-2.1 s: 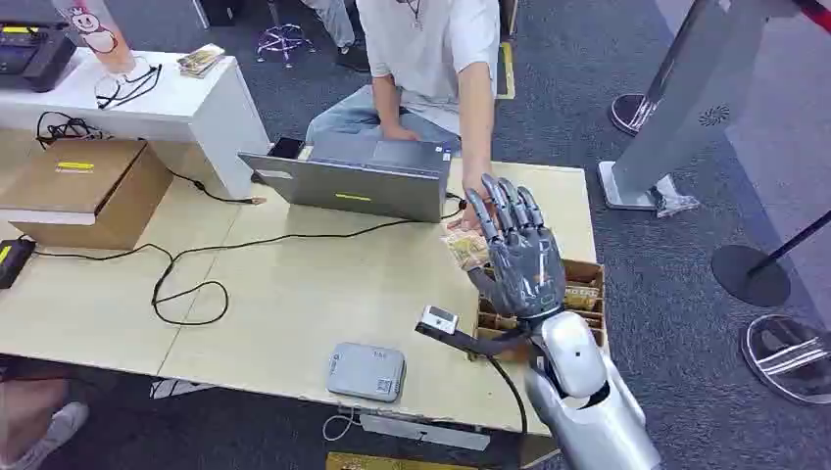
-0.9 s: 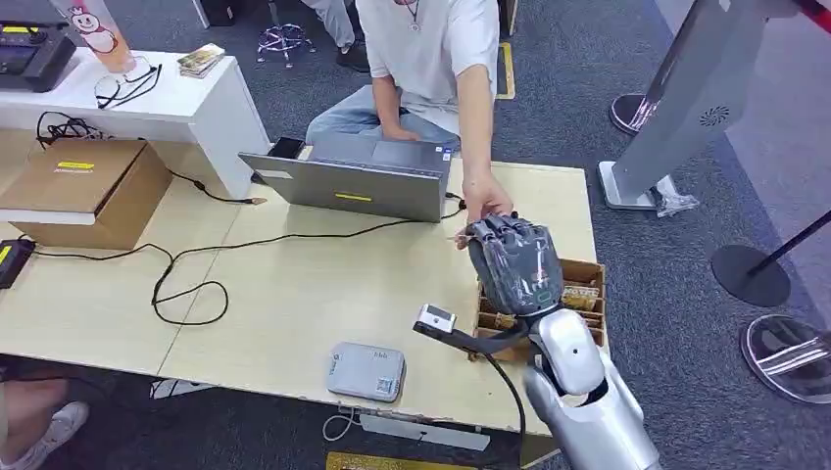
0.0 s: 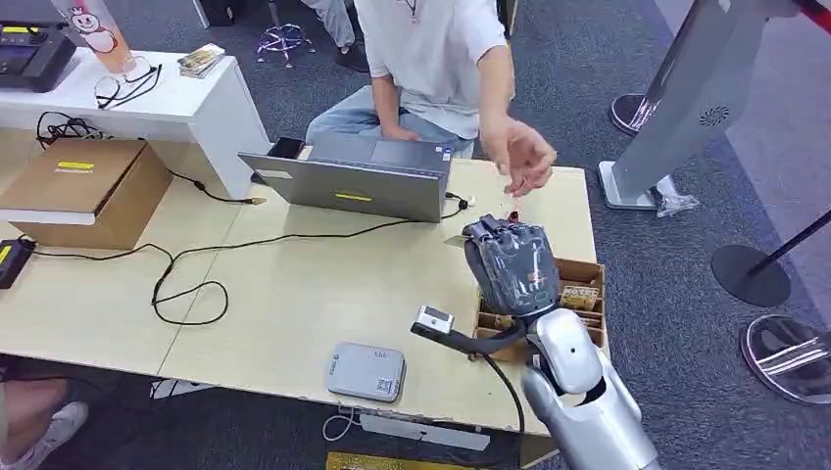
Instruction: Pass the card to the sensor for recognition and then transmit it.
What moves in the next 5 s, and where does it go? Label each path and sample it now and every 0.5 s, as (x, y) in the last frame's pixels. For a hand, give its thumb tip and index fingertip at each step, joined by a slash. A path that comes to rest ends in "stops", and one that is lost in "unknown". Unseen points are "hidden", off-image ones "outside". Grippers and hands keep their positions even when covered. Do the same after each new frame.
yellow printed card: (473, 239) (451, 245) (420, 286) (390, 328) (372, 358) (363, 378) (360, 386) (360, 387) (360, 387) (360, 387) (348, 388)
robot hand: (469, 245)/(465, 231) (461, 244)/(458, 232) (438, 279)/(432, 265) (414, 313)/(406, 297) (395, 340)/(387, 325) (382, 359)/(374, 344) (377, 368)/(369, 351) (377, 369)/(369, 352) (377, 369)/(369, 353) (377, 369)/(369, 354) (364, 370)/(355, 354)
human hand on the right: (503, 169)/(510, 191) outside outside (406, 10)/(419, 0) (405, 10)/(414, 0) (382, 63)/(378, 68) (373, 106)/(363, 121) (384, 110)/(374, 125) (396, 108)/(386, 122) (408, 106)/(398, 120) (523, 173)/(551, 165)
human hand on the left: (417, 135)/(412, 144) (422, 135)/(421, 144) (429, 134)/(432, 143) (436, 133)/(443, 142) (441, 132)/(453, 142) (451, 131)/(463, 141) (464, 130)/(471, 143) (473, 124)/(478, 137) (481, 114)/(488, 126) (489, 104)/(498, 115) (423, 134)/(434, 139)

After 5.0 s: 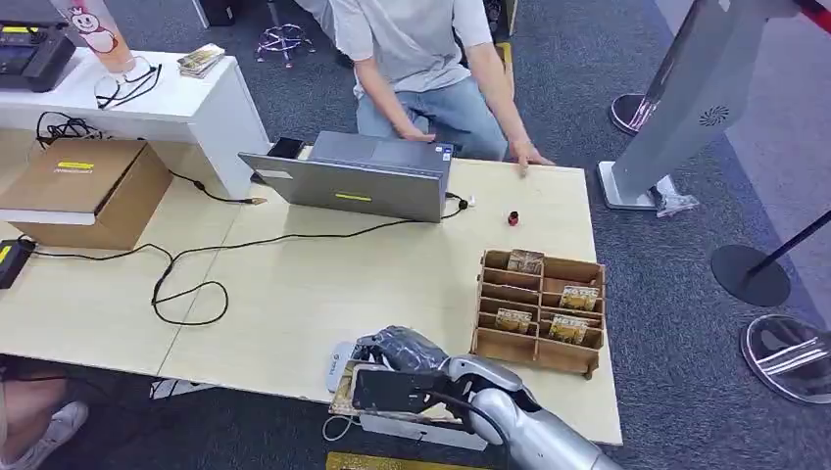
yellow printed card: (348, 388) (341, 380) (344, 383) (347, 383) (351, 382) (354, 381) (360, 375) stops
robot hand: (364, 370)/(355, 354) (357, 364)/(348, 349) (356, 366)/(347, 352) (359, 365)/(351, 350) (362, 363)/(355, 348) (366, 361)/(359, 345) (371, 356)/(365, 339) stops
human hand on the right: (523, 173)/(551, 165) (564, 88)/(564, 119) (505, 57)/(510, 67) (476, 73)/(484, 83) (448, 90)/(458, 98) (424, 105)/(436, 113) (421, 119)/(430, 127) (418, 132)/(425, 142) stops
human hand on the left: (423, 134)/(434, 139) (360, 127)/(347, 132) (423, 131)/(404, 142) (407, 132)/(391, 141) (391, 132)/(378, 141) (379, 132)/(369, 140) (386, 132)/(377, 140) (392, 131)/(384, 140) stops

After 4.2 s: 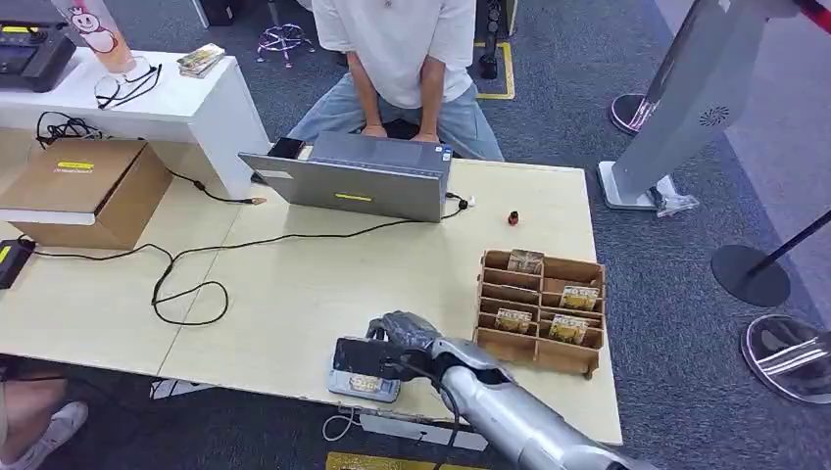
yellow printed card: (367, 371) (365, 371) (362, 370) (360, 370) (350, 358) (345, 332) (367, 283) (395, 229) (426, 194) (435, 191) (437, 192)
robot hand: (375, 353)/(370, 335) (374, 353)/(368, 336) (372, 353)/(366, 337) (370, 353)/(364, 338) (363, 335)/(358, 318) (362, 308)/(358, 292) (385, 267)/(383, 251) (414, 222)/(413, 206) (444, 193)/(447, 177) (449, 192)/(454, 175) (446, 197)/(456, 177)
human hand on the right: (414, 139)/(421, 145) (415, 138)/(421, 145) (415, 138)/(422, 145) (415, 138)/(422, 145) (418, 135)/(424, 144) (440, 74)/(427, 85) (456, 80)/(431, 106) (470, 106)/(435, 151) (454, 193)/(432, 225) (441, 199)/(416, 214) (435, 197)/(411, 202)
human hand on the left: (386, 135)/(378, 143) (390, 136)/(383, 144) (394, 137)/(387, 145) (399, 138)/(392, 145) (405, 137)/(399, 145) (399, 135)/(392, 144) (389, 134)/(380, 142) (379, 132)/(367, 140) (371, 131)/(357, 138) stops

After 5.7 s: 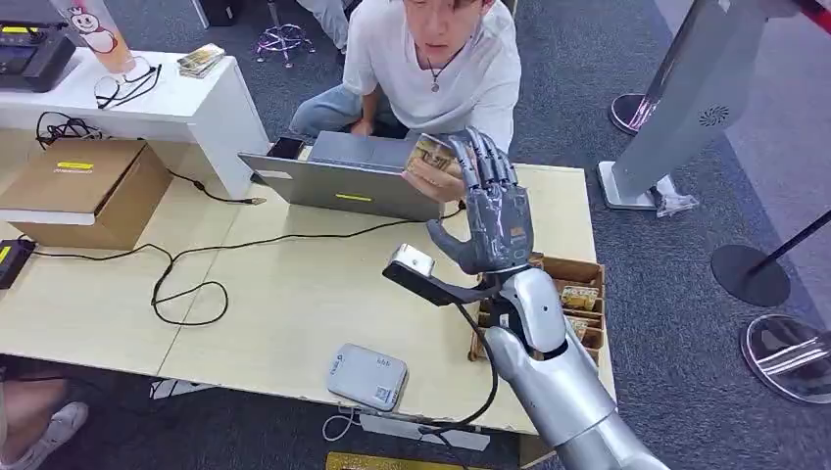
yellow printed card: (432, 157) (454, 32) (431, 50) (408, 110) hidden hidden hidden hidden hidden hidden hidden
robot hand: (431, 223)/(452, 138) (429, 227)/(448, 139) (437, 241)/(453, 152) (454, 265)/(467, 180) (462, 287)/(467, 204) (470, 297)/(469, 217) (478, 303)/(476, 224) (489, 308)/(487, 230) (498, 312)/(497, 234) (504, 313)/(505, 235) (508, 312)/(508, 238)
human hand on the right: (445, 166)/(409, 162) (469, 43)/(444, 32) (438, 48)/(422, 45) (413, 109)/(404, 116) (427, 121)/(421, 131) (435, 125)/(428, 137) (438, 127)/(431, 139) stops

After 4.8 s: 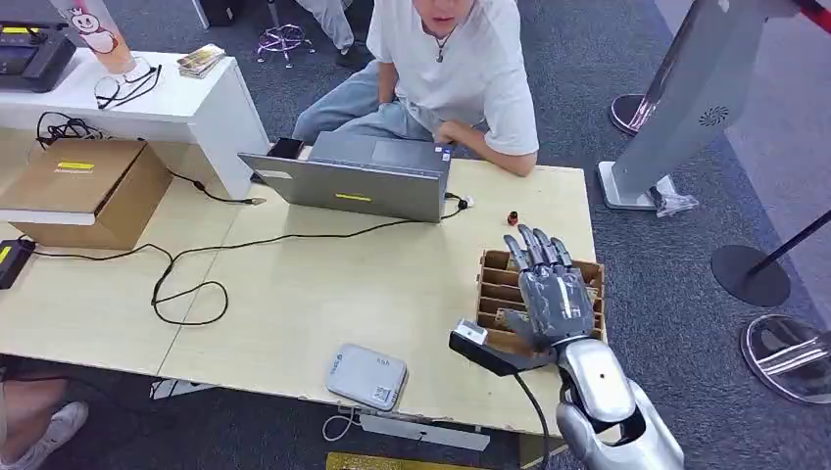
robot hand: (506, 313)/(506, 238) (512, 312)/(510, 238) (518, 297)/(514, 253) (521, 298)/(517, 256) (523, 299)/(519, 258) (526, 300)/(522, 261) (526, 300)/(522, 261) (527, 301)/(522, 262) (527, 301)/(523, 263) (528, 300)/(527, 268) (529, 300)/(528, 273)

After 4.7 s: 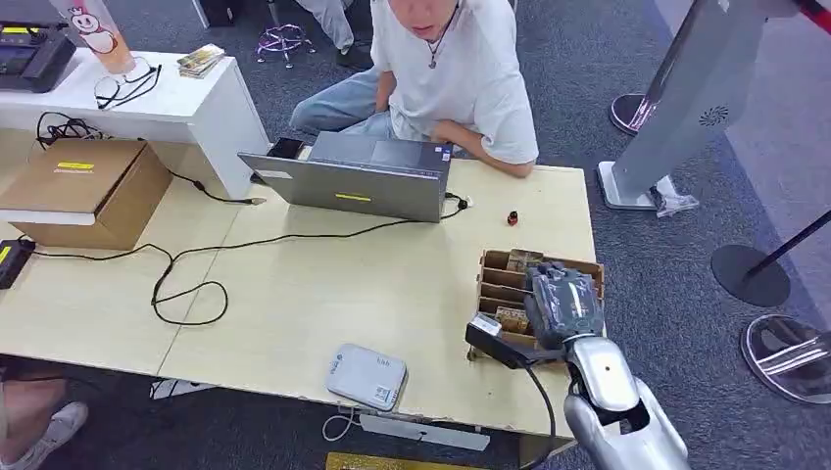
yellow printed card: hidden hidden hidden hidden hidden hidden (420, 111) (426, 118) (439, 127) (452, 129) (450, 115)
yellow hotel card: hidden hidden (526, 292) (525, 290) (524, 289) (523, 288) (523, 288) (522, 286) (516, 282) (514, 277) (514, 271)
robot hand: (528, 300)/(528, 270) (529, 299)/(528, 275) (530, 299)/(528, 280) (530, 297)/(528, 279) (530, 295)/(527, 277) (533, 294)/(531, 276) (536, 293)/(535, 275) (536, 291)/(535, 273) (536, 286)/(535, 269) (536, 280)/(535, 264) (536, 276)/(535, 259)
human hand on the right: (439, 126)/(431, 138) (437, 128)/(429, 138) (435, 130)/(426, 139) (437, 136)/(428, 145) (439, 143)/(429, 151) (430, 125)/(419, 135) (417, 98)/(404, 111) (418, 105)/(406, 117) (426, 118)/(421, 128) (440, 114)/(439, 131) (429, 99)/(435, 125)
human hand on the left: outside outside outside outside (392, 135)/(383, 142) outside outside outside outside (369, 129)/(358, 135) (379, 131)/(369, 138)

